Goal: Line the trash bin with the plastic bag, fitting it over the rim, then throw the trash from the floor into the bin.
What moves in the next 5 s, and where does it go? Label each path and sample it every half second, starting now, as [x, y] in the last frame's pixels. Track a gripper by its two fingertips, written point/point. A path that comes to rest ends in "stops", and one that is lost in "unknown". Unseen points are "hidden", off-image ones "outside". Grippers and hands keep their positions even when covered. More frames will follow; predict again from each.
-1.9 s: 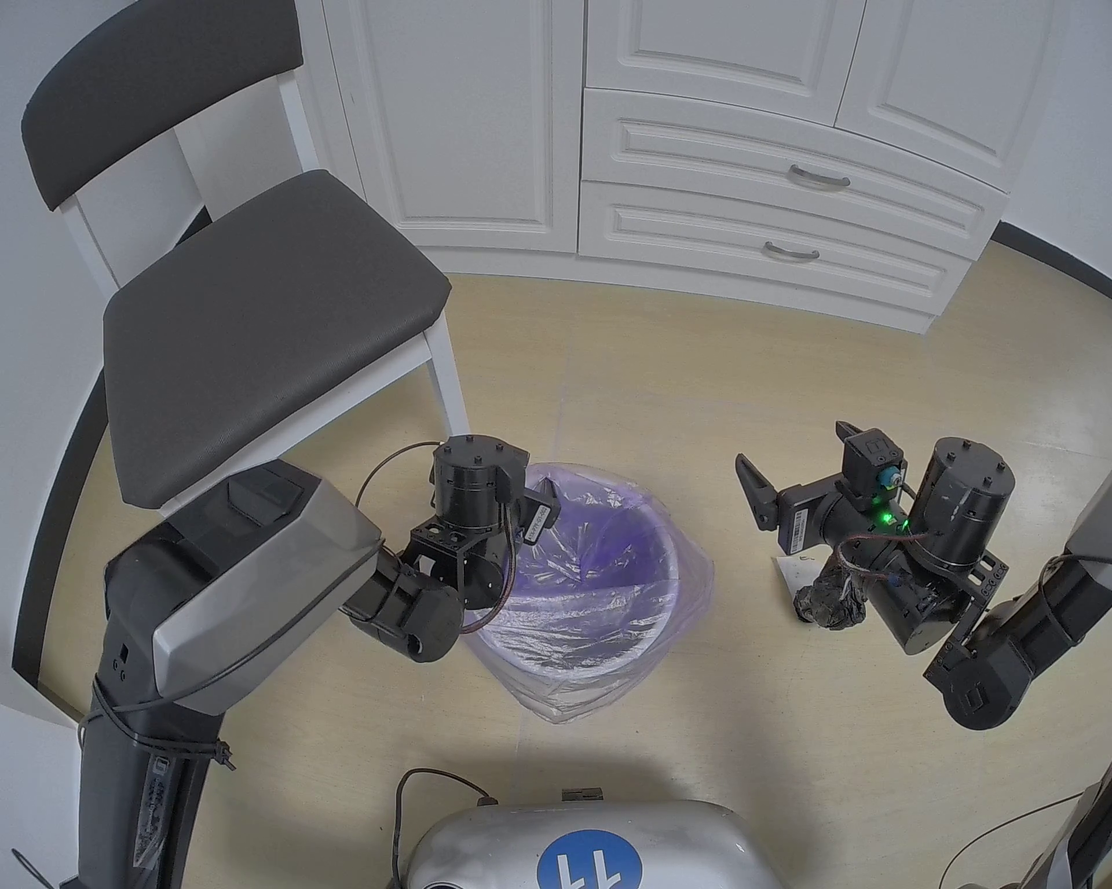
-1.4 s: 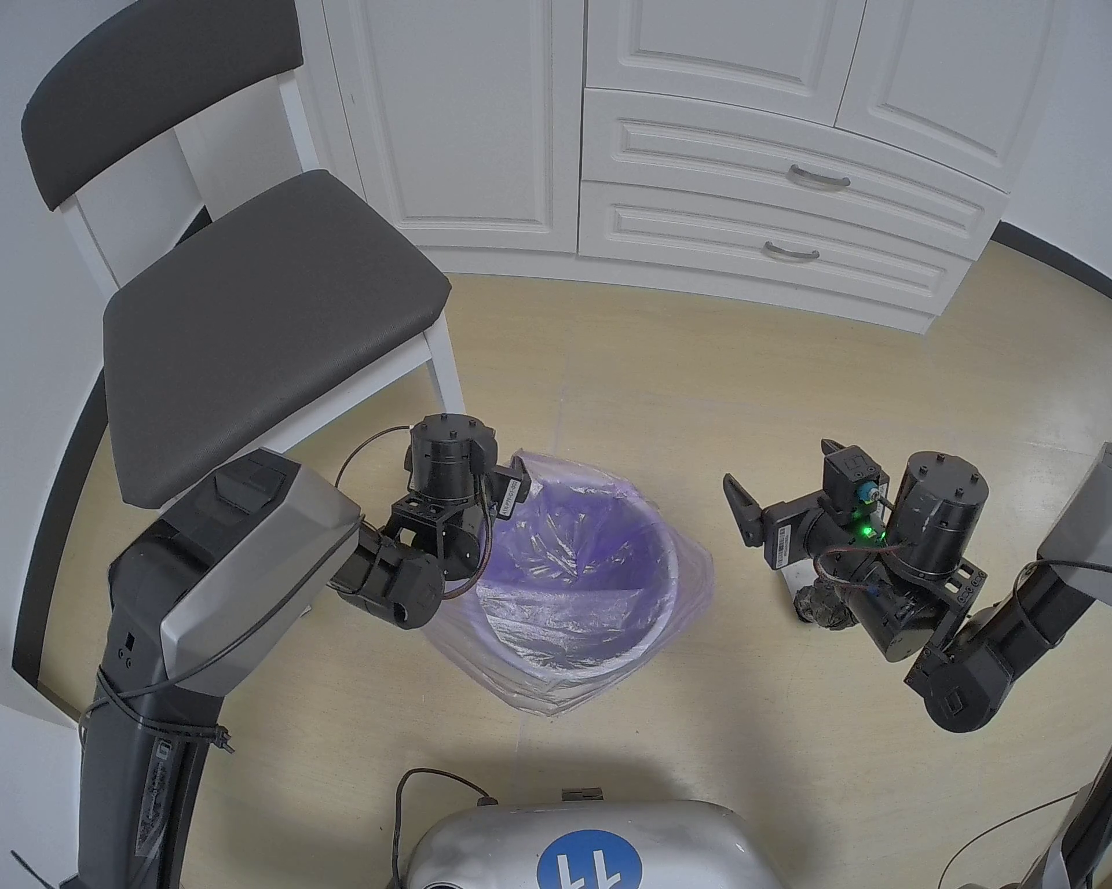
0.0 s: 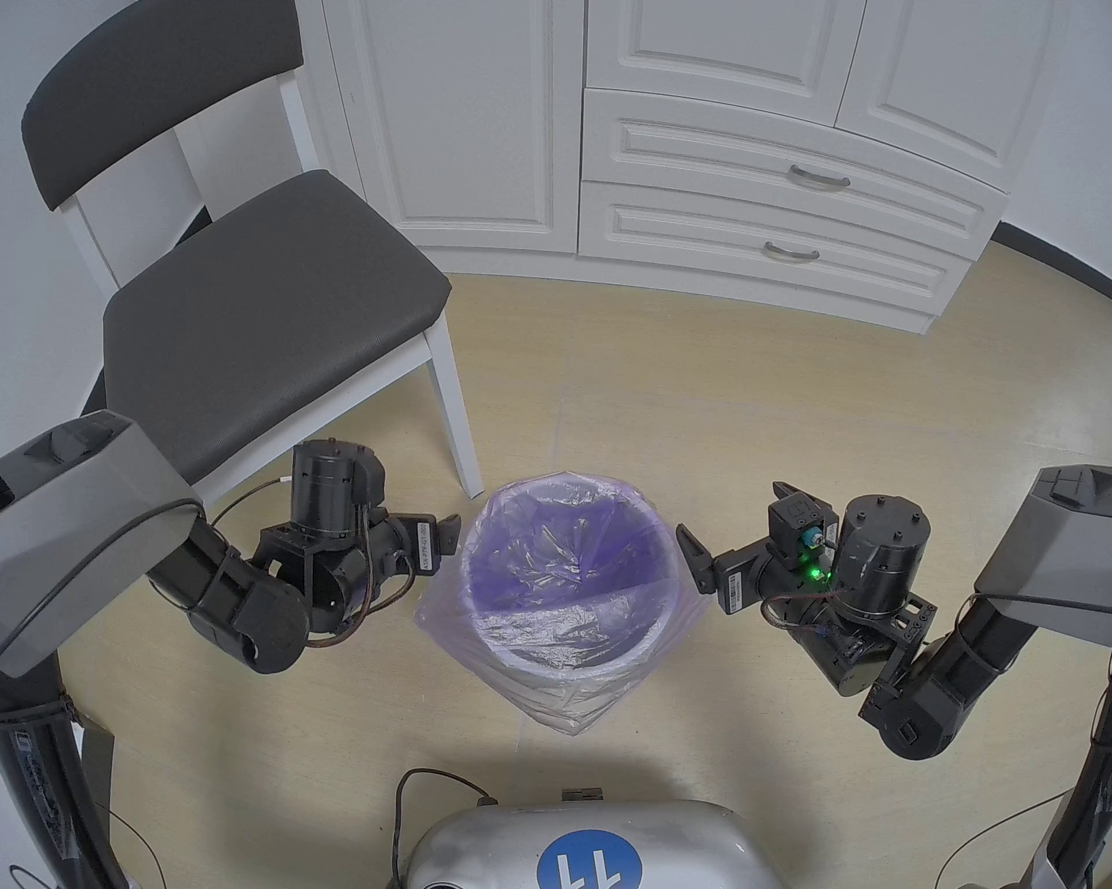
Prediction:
robot's left gripper: [365, 517]/[452, 519] [367, 570]/[445, 564] [383, 581]/[455, 571] [371, 594]/[442, 584] [353, 577]/[426, 572] [338, 547]/[409, 550] [311, 508]/[382, 513] [307, 502]/[378, 507] stops
robot's right gripper: [684, 529]/[775, 489] [673, 544]/[762, 503] [665, 546]/[753, 506] [641, 560]/[728, 519] [614, 586]/[692, 530] [576, 557]/[651, 494] [556, 578]/[624, 520] [583, 622]/[642, 560] [579, 649]/[642, 578] [567, 656]/[630, 583] [584, 631]/[649, 569]

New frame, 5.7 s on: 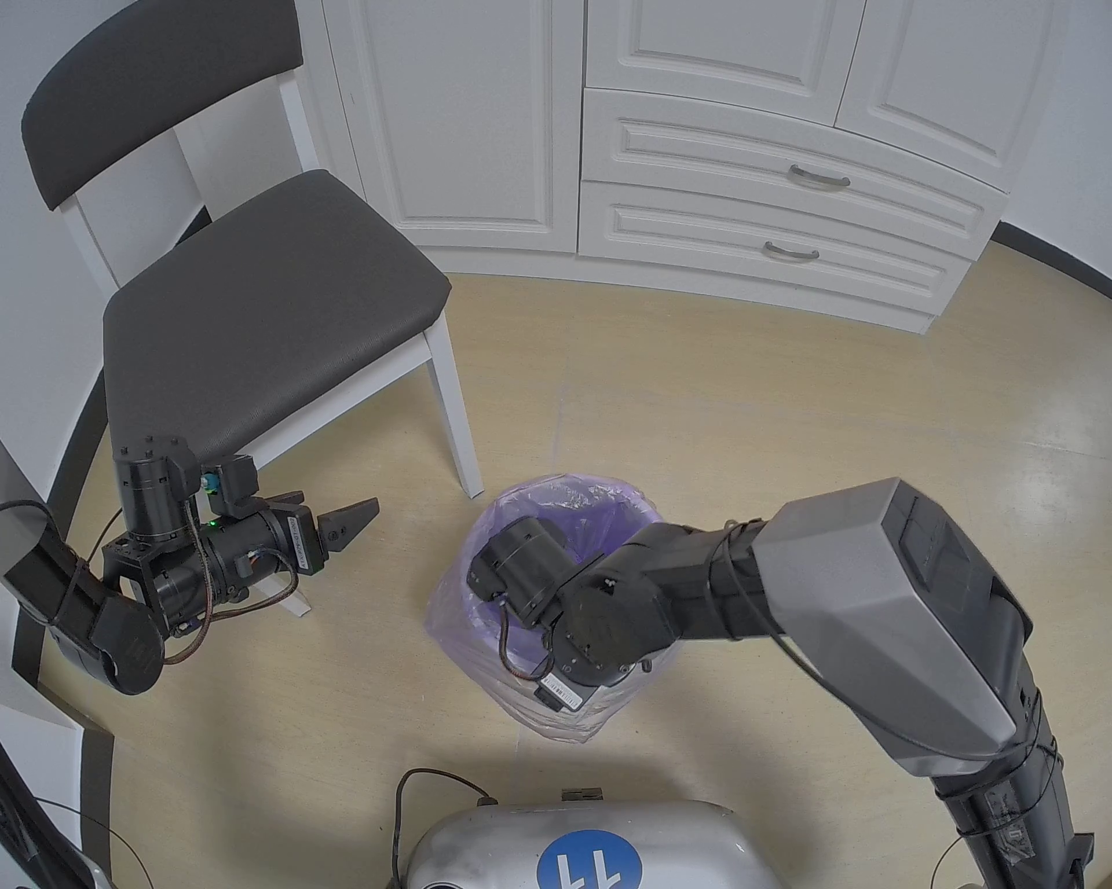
robot's left gripper: [300, 498]/[372, 504] [298, 496]/[370, 502] [296, 495]/[368, 500] [296, 495]/[367, 500] [296, 497]/[367, 503] [294, 494]/[366, 500] [293, 494]/[364, 500] [293, 494]/[364, 499] [293, 495]/[365, 500] [301, 509]/[372, 515] [334, 574]/[406, 592]
robot's right gripper: [562, 686]/[622, 615] [559, 697]/[620, 626] [564, 627]/[631, 562] [596, 618]/[657, 557] [621, 649]/[677, 574] [599, 688]/[650, 612] [572, 688]/[627, 620] [543, 687]/[597, 624] [523, 680]/[578, 616] [533, 717]/[599, 649] [550, 636]/[647, 594]

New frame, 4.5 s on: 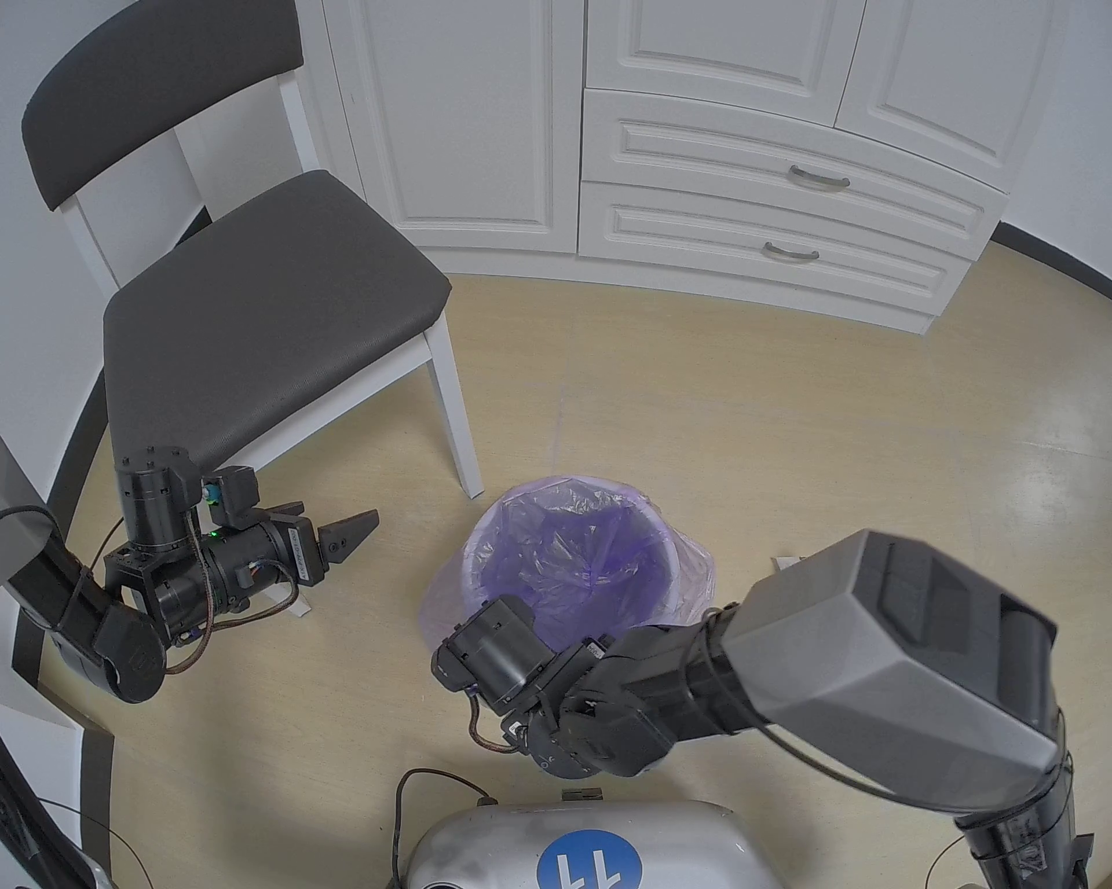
robot's left gripper: [301, 509]/[372, 515] [334, 574]/[406, 592] [362, 630]/[431, 649] [374, 582]/[442, 595] [398, 567]/[463, 580] [381, 598]/[446, 611] [334, 558]/[402, 567] [373, 562]/[442, 574] [414, 565]/[481, 574] [385, 572]/[452, 578] [336, 571]/[408, 578]
robot's right gripper: [533, 717]/[599, 649] [550, 636]/[647, 594] [691, 534]/[779, 529] [698, 531]/[783, 529] [697, 534]/[777, 534] [684, 552]/[757, 558] [670, 584]/[738, 591] [670, 589]/[738, 595] [668, 590]/[736, 596] [669, 595]/[739, 597] [710, 574]/[784, 570]

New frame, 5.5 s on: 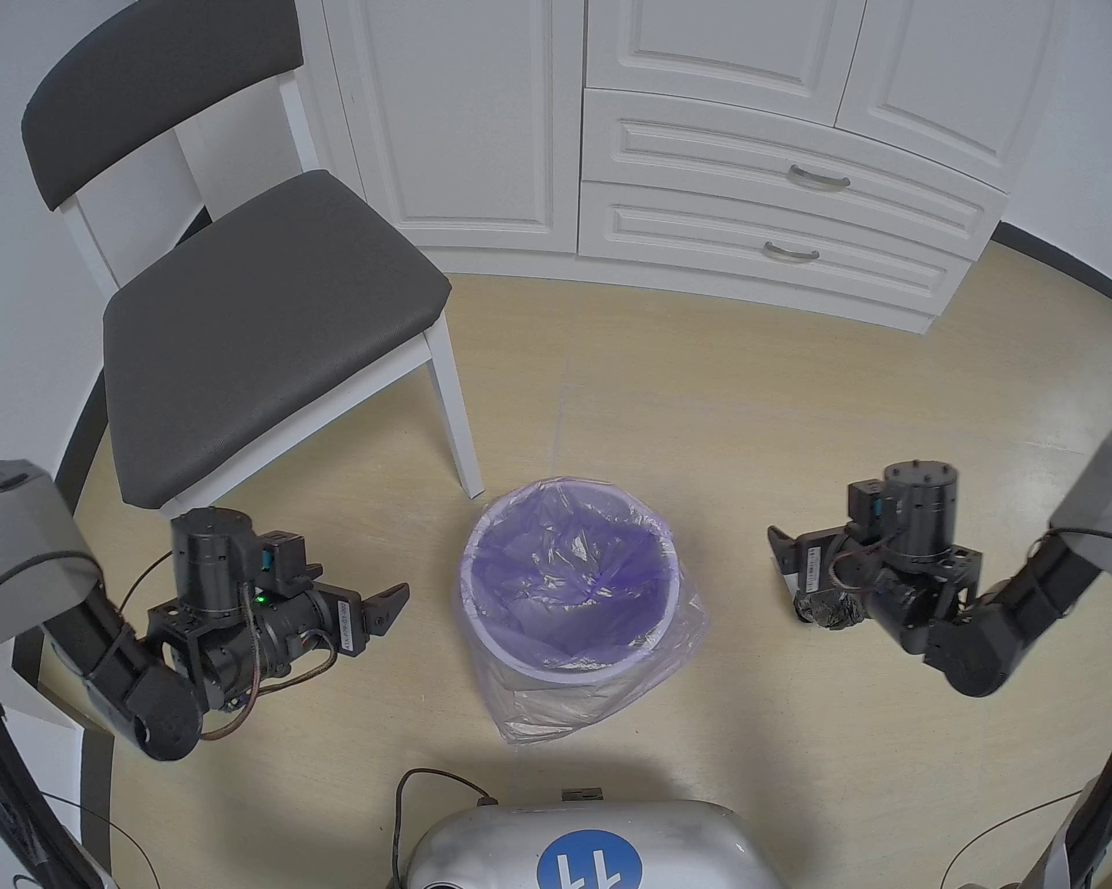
crumpled black plastic trash: [832, 592] [832, 592] [832, 592] [832, 592] [832, 592] [832, 592] [832, 592] [832, 597] [829, 603] [841, 561] [802, 529]
white paper wrapper: [804, 583] [804, 583] [804, 583] [804, 583] [804, 583] [804, 583] [804, 583] [807, 583] [807, 585] [813, 545] [748, 503]
robot's left gripper: [319, 571]/[402, 589] [251, 571]/[340, 592] [202, 556]/[287, 573] [195, 497]/[285, 507] [165, 472]/[254, 481] [159, 469]/[247, 478] [162, 473]/[250, 482] [162, 478]/[251, 490] [162, 480]/[251, 492] [158, 478]/[249, 493] [151, 471]/[243, 489]
robot's right gripper: [777, 532]/[859, 516] [896, 496]/[975, 485] [954, 487]/[1027, 496] [962, 492]/[1036, 483] [933, 515]/[1007, 509] [863, 580]/[931, 573] [814, 597]/[875, 602] [804, 590]/[861, 602] [829, 603]/[838, 605] [846, 567]/[850, 567] [846, 490]/[851, 490]

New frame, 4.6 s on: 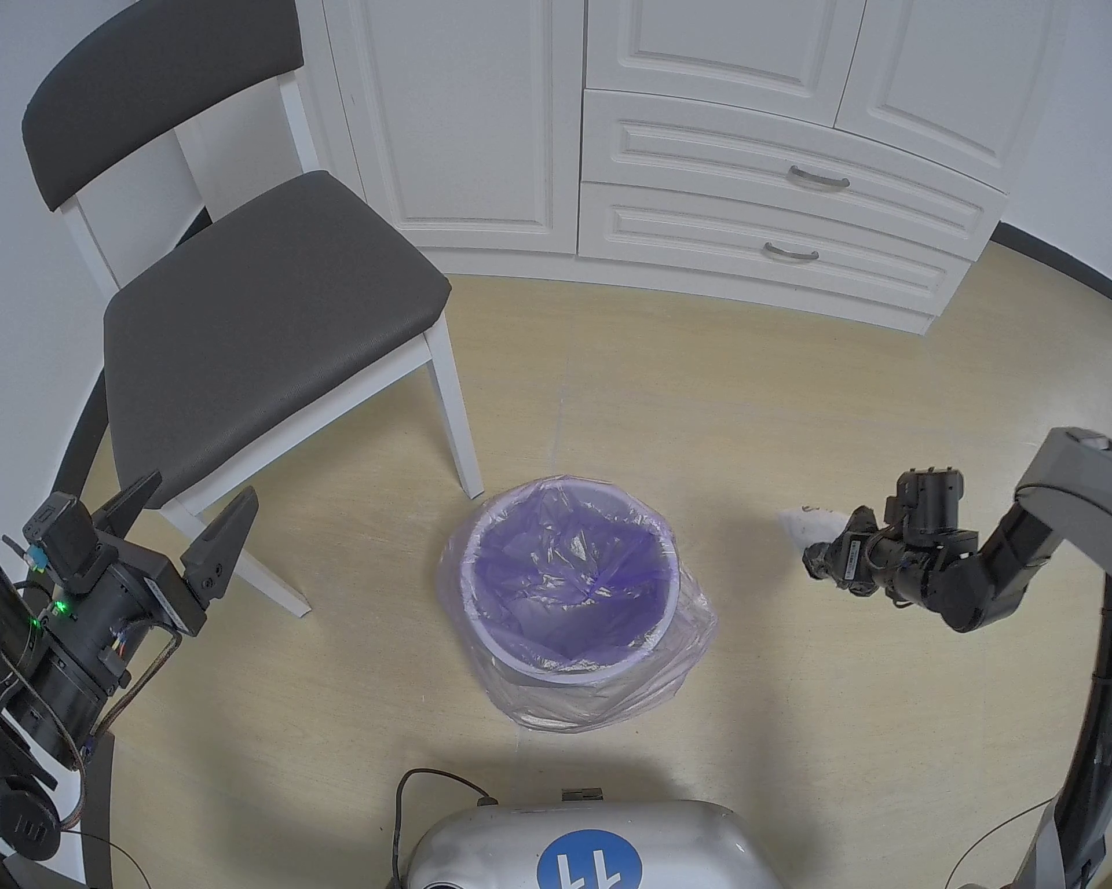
crumpled black plastic trash: [844, 550] [791, 523] [694, 530] [623, 558] [590, 586] [578, 603] [586, 602] [590, 599] [592, 597] [594, 594] [591, 605]
white paper wrapper: [815, 535] [732, 495] [636, 488] [585, 513] [569, 546] [564, 565] [571, 566] hidden hidden hidden hidden
robot's left gripper: [157, 477]/[248, 494] [149, 469]/[240, 487] [135, 453]/[226, 469] [126, 442]/[217, 458] [120, 431]/[210, 445] stops
robot's right gripper: [853, 550]/[857, 550] [827, 487]/[832, 486] [714, 495]/[720, 497] [602, 561]/[608, 564] [580, 563]/[584, 567] [586, 597]/[590, 601] [591, 576]/[595, 579] [592, 603]/[596, 606] [601, 586]/[605, 589] [605, 568]/[609, 572] [584, 560]/[620, 591]

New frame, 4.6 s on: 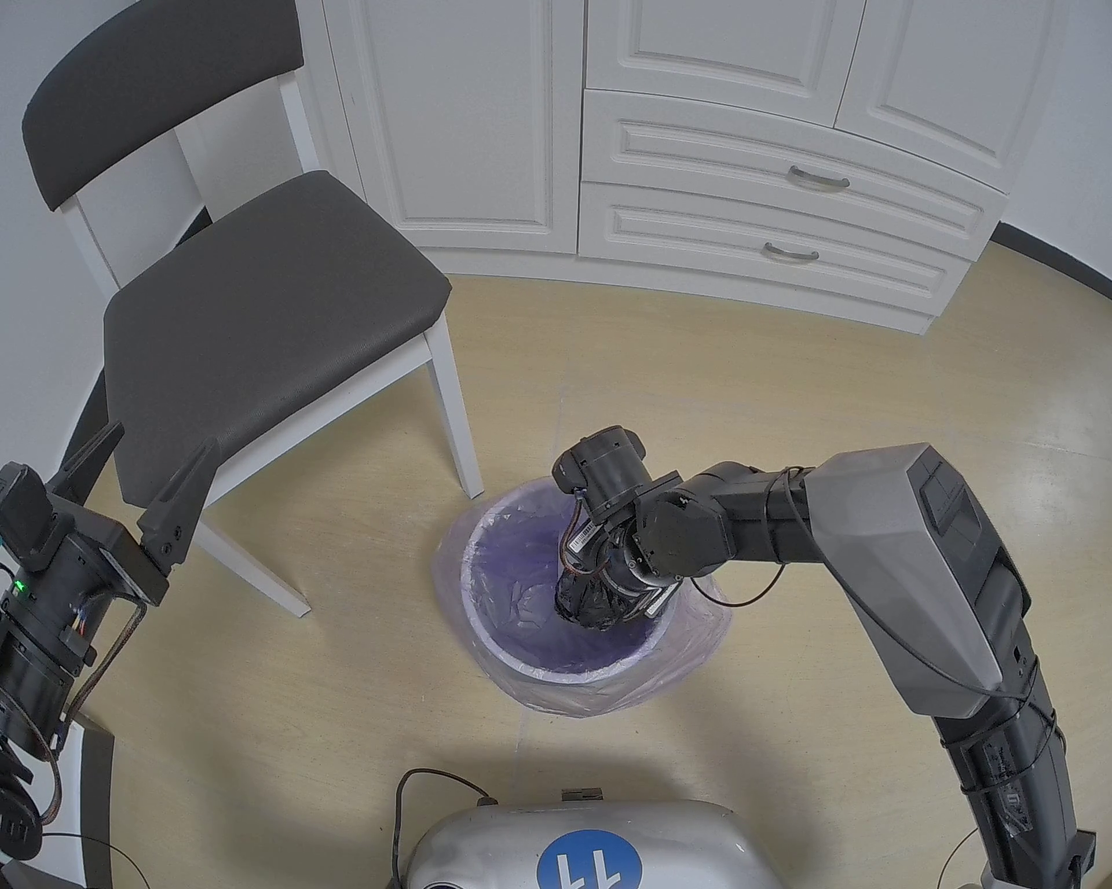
crumpled black plastic trash: [594, 594] [590, 608] [586, 623] stops
robot's left gripper: [119, 429]/[210, 443] [118, 428]/[208, 442] [118, 428]/[209, 442] [165, 477]/[261, 507] [263, 577]/[361, 613] [337, 597]/[421, 616] [369, 563]/[443, 572] [391, 564]/[460, 573] [370, 589]/[439, 599] [334, 528]/[407, 532] [376, 546]/[448, 546]
robot's right gripper: [605, 571]/[609, 574] [575, 548]/[633, 597] [580, 533]/[651, 590] [637, 485]/[719, 536] [672, 470]/[763, 498] [753, 418]/[843, 425] [783, 416]/[872, 418] stops

